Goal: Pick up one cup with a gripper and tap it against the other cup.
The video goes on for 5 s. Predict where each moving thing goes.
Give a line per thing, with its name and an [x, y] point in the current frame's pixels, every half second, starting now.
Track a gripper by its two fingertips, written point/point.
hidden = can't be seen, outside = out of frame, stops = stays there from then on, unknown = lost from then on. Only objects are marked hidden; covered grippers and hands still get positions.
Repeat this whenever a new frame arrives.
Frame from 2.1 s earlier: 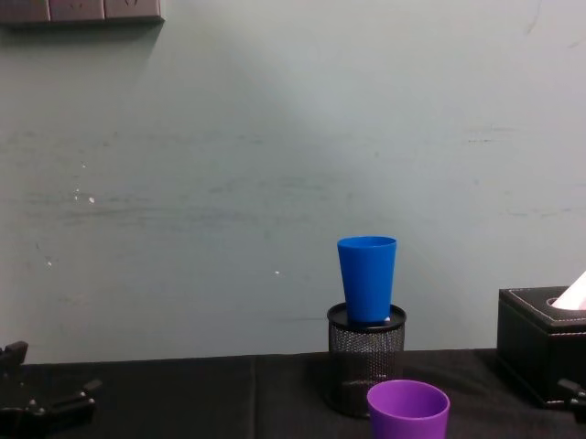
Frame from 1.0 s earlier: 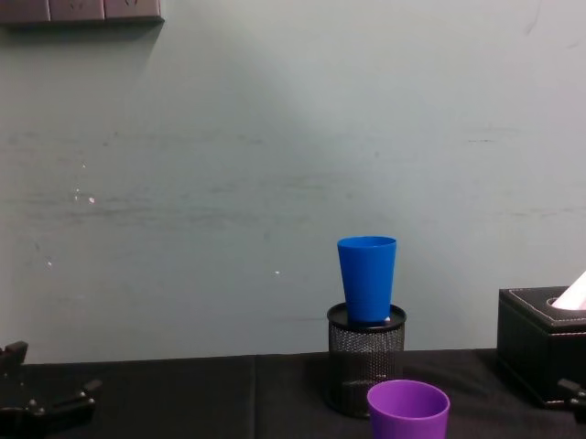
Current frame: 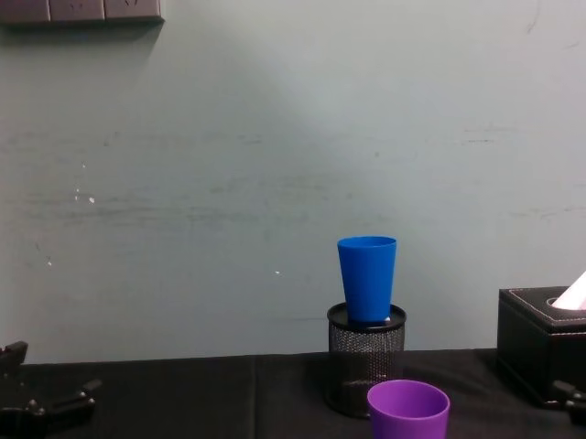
purple plastic cup: [407, 428] [407, 428] [407, 428] [407, 428] [404, 426] [404, 426] [402, 418] [402, 401] [410, 357] stops
robot's right gripper: [558, 391]/outside [519, 409]/[564, 368] outside/[492, 401] outside/[451, 399] outside/[421, 403] outside/[419, 404] [377, 437]/[410, 410] [378, 399]/[409, 373] [385, 350]/[417, 327] stops

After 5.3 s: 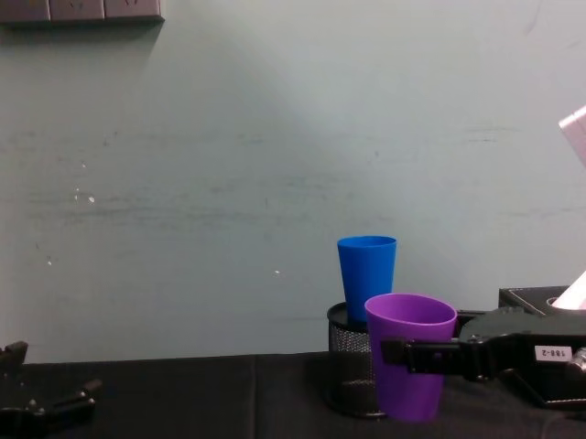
purple plastic cup: [410, 354] [410, 354] [410, 354] [410, 354] [410, 354] [410, 354] [410, 354] [410, 354] [410, 354] [409, 352] [396, 328]
robot's right gripper: [385, 349]/[418, 326] [385, 349]/[418, 326] [385, 349]/[418, 326] [385, 349]/[418, 326] [385, 349]/[418, 326] [385, 349]/[418, 326] [385, 349]/[418, 326] [385, 349]/[418, 326] [385, 349]/[418, 326] [385, 349]/[417, 326] [371, 321]/[404, 302]

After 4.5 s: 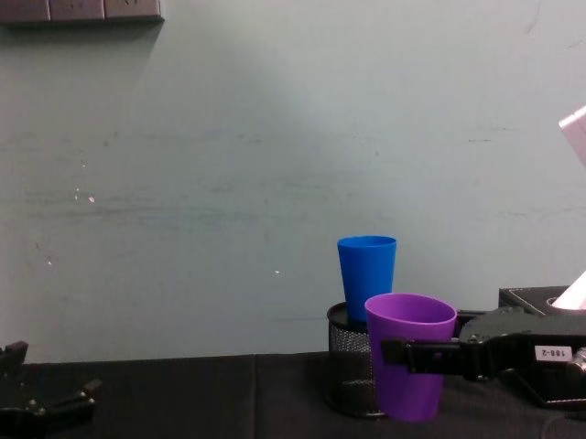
purple plastic cup: [410, 354] [397, 330] [388, 312] [383, 297] [381, 286] stops
robot's right gripper: [385, 349]/[418, 326] [371, 322]/[404, 302] [365, 299]/[398, 285] [360, 287]/[393, 275] [358, 276]/[391, 265] stops

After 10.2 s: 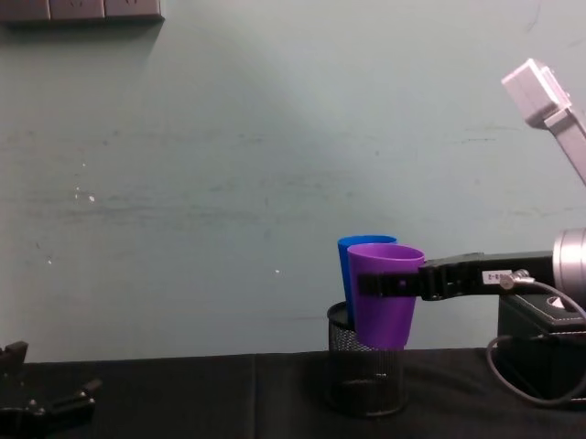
purple plastic cup: [384, 294] [391, 298] [404, 326] [421, 367] [438, 410] [430, 416] [423, 422] [416, 428] stops
robot's right gripper: [362, 284]/[396, 273] [368, 289]/[402, 274] [379, 312]/[414, 293] [398, 374]/[433, 348] [412, 406]/[447, 380] [397, 421]/[434, 392] [389, 428]/[426, 400] outside/[427, 411] outside/[438, 405] [404, 362]/[460, 332] [493, 370]/[558, 342]

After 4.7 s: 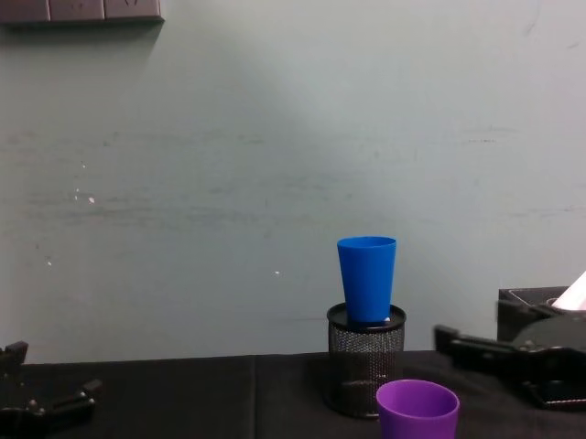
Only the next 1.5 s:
robot's right gripper: [438, 338]/[499, 310] [508, 375]/[575, 347] [501, 367]/[571, 341] [501, 369]/[571, 343]

